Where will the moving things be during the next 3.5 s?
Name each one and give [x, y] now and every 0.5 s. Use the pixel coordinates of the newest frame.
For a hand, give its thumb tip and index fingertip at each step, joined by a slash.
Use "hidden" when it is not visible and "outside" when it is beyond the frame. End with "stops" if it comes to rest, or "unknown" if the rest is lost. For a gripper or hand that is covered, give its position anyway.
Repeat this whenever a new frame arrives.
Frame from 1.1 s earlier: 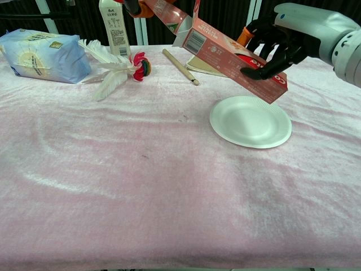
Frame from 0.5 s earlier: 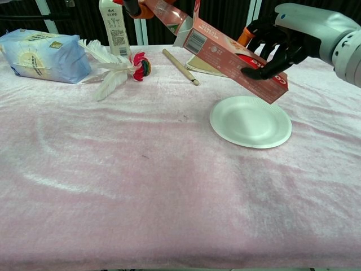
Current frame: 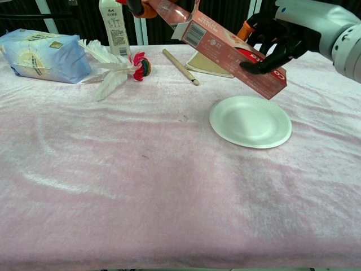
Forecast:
pink toothpaste box: [234, 54] [233, 42] [245, 20] [269, 3] [278, 19] [275, 65] [267, 108] [263, 119]
left robot hand: [139, 12]/[151, 11] [145, 8]/[157, 8] outside outside outside [93, 0]/[88, 7] outside outside
right robot hand: [241, 65]/[239, 38] [240, 52]/[240, 26] [249, 25]/[251, 9] [270, 2]/[271, 0] [281, 24]/[284, 13] [280, 76]/[283, 55] [269, 118]/[272, 85] [261, 132]/[266, 78]

